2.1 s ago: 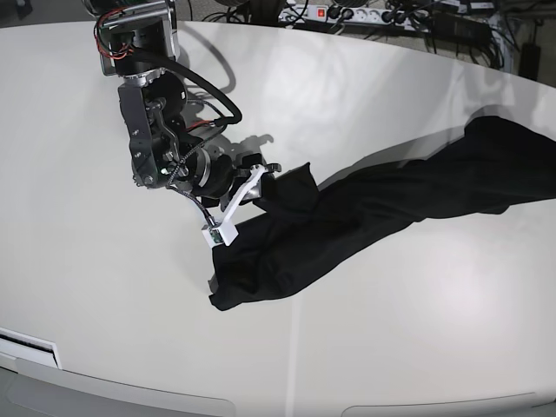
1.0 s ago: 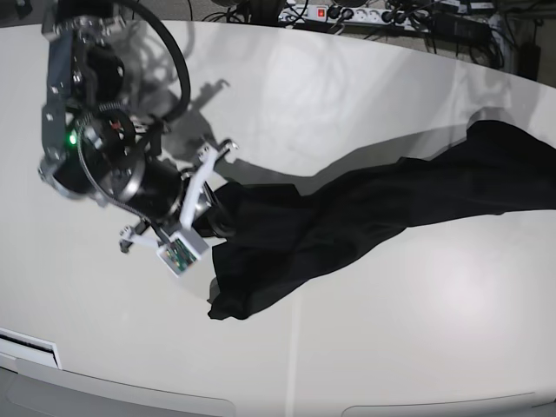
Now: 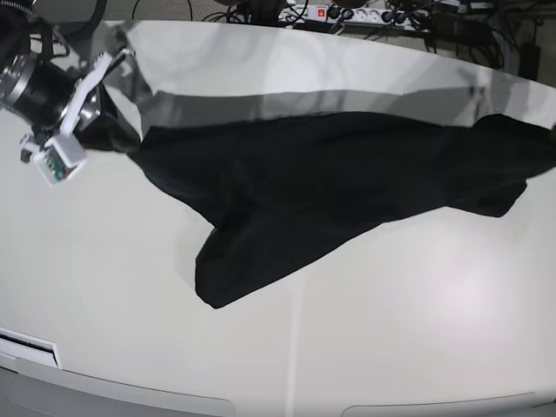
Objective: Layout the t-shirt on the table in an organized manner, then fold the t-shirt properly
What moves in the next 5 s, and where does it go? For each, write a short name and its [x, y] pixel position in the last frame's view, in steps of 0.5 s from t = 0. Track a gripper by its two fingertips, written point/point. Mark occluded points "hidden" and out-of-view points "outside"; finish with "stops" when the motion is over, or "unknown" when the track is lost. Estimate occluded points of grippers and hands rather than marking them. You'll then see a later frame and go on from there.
black t-shirt: [328, 181] [328, 149] [334, 172] [383, 259] [397, 237] [389, 225] [385, 222] [384, 221] [374, 219] [338, 209] [294, 177]
robot's left gripper: outside [508, 49]/[506, 47] [489, 141]/[487, 139] outside outside outside outside outside outside [554, 184]/[552, 183] [491, 123]/[490, 122]
robot's right gripper: [143, 154]/[142, 155] [180, 57]/[179, 58] [131, 136]/[130, 137] outside [89, 226]/[88, 227] [317, 120]/[297, 139] [352, 149]/[325, 159] [349, 157]/[323, 163] [341, 163]/[339, 164] [180, 206]/[179, 208] [125, 119]/[123, 120]

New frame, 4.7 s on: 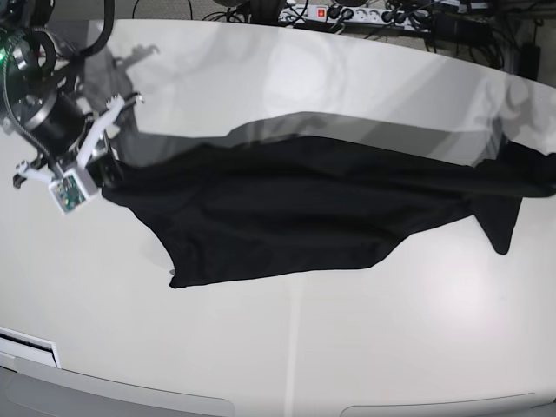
black t-shirt: [318, 202] [278, 161] [269, 133] [276, 112] [280, 98] [280, 104] stops
robot's left gripper: [548, 179]/[547, 178] [496, 119]/[495, 118] [521, 113]/[520, 111] [520, 64]/[519, 62] [524, 41]/[523, 39] [528, 82]/[515, 55] [545, 180]/[525, 170] [527, 183]/[512, 185] [469, 209]/[453, 211] [456, 210]/[455, 210] [457, 211]/[456, 211]
robot's right gripper: [135, 188]/[133, 190] [91, 92]/[90, 93] [84, 53]/[83, 55] [91, 8]/[90, 9] [77, 6]/[75, 8] [92, 20]/[68, 52] [108, 81]/[79, 110] [123, 103]/[92, 128] [122, 104]/[90, 128] [124, 173]/[94, 183] [132, 192]/[110, 193]

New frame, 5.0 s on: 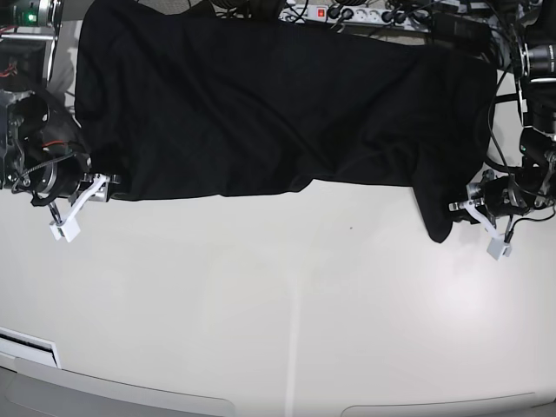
black t-shirt: [280, 106] [278, 111] [278, 132] [287, 132] [296, 132] [305, 129] [314, 125] [323, 120] [323, 120] [323, 120] [303, 133]
robot's left gripper: [457, 211]/[456, 211] [484, 211]/[483, 211] [514, 248]/[513, 248] [519, 281]/[518, 281] [498, 235]/[497, 235] [504, 244]/[504, 244] [513, 243]/[512, 243] stops
robot's right gripper: [132, 192]/[110, 193] [113, 206]/[111, 206] [80, 229]/[78, 229] [83, 237]/[80, 238] [142, 196]/[140, 197] [162, 101]/[161, 103] [174, 66]/[172, 69] [179, 133]/[159, 158] [182, 137]/[163, 149] [169, 138]/[162, 143] [140, 236]/[139, 237]

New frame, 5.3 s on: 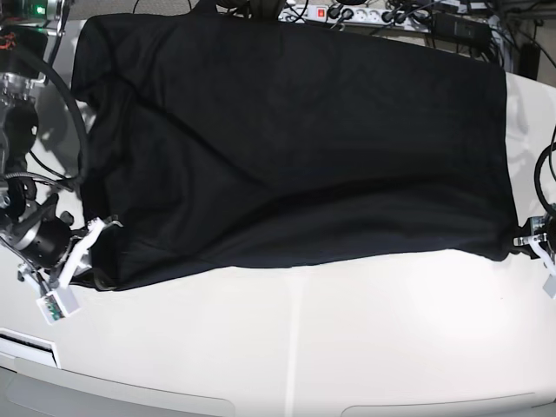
black t-shirt: [283, 146] [287, 146] [287, 147] [287, 147] [287, 148] [287, 148] [287, 148] [286, 149] [285, 152] [289, 161] [296, 176]
robot's left gripper: [512, 245]/[511, 245] [512, 246]/[511, 246] [512, 246]/[511, 246] [512, 246]/[511, 246] [512, 246]/[511, 246] [512, 246]/[512, 246] [512, 245]/[512, 246] [512, 245]/[511, 246] [512, 245]/[512, 246] [521, 272]/[520, 273] [526, 331]/[525, 331]
robot's right gripper: [120, 286]/[118, 288] [136, 281]/[134, 282] [170, 329]/[169, 330] [149, 267]/[147, 269] [153, 287]/[128, 297] [162, 281]/[138, 286] [171, 275]/[152, 271] [176, 267]/[174, 267] [184, 340]/[182, 340] [172, 351]/[170, 351] [147, 390]/[145, 390]

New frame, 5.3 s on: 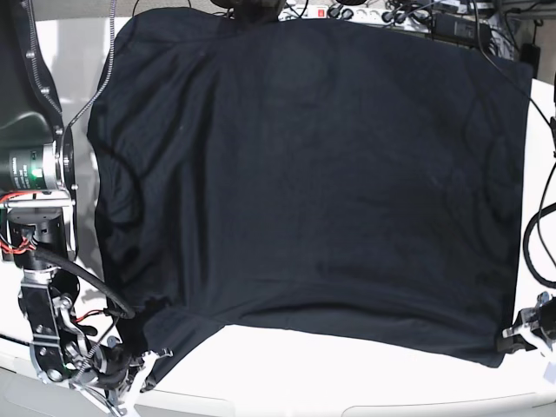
black t-shirt: [301, 184] [302, 197] [303, 202] [302, 198] [301, 195] stops
robot's left gripper: [510, 344]/[509, 344] [516, 364]/[515, 365] [518, 368]/[517, 369] [540, 360]/[516, 368] [519, 290]/[519, 290] [545, 244]/[545, 244] outside/[554, 206] outside stops
robot's right gripper: [157, 387]/[155, 387] [154, 404]/[152, 405] outside outside [175, 349]/[159, 353] [174, 280]/[173, 281] [157, 162]/[156, 163] [143, 71]/[125, 77] [151, 66]/[137, 65] [141, 75]/[124, 73] [149, 71]/[134, 70]

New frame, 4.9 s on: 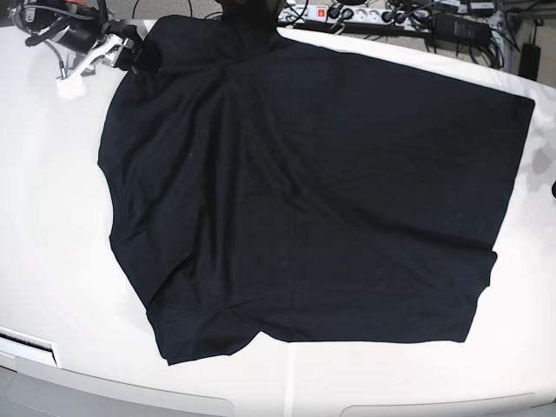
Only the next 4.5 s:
black t-shirt: [299, 193] [299, 193] [297, 192] [296, 190] [294, 188] [294, 189] [293, 192] [287, 193] [277, 184] [264, 179]
robot's left gripper: outside outside outside [554, 173]/[554, 173] [549, 106]/[536, 113] [522, 98]/[510, 104] [532, 122]/[531, 123] [531, 127]/[531, 128] [518, 100]/[518, 100] [510, 114]/[509, 114]
robot's right gripper: [155, 71]/[140, 69] [122, 67]/[106, 64] [161, 65]/[144, 65] [154, 64]/[153, 64] [149, 75]/[148, 75] [149, 82]/[148, 82] [145, 91]/[144, 92] [131, 94]/[130, 95] [126, 56]/[125, 57] [94, 62]/[93, 63]

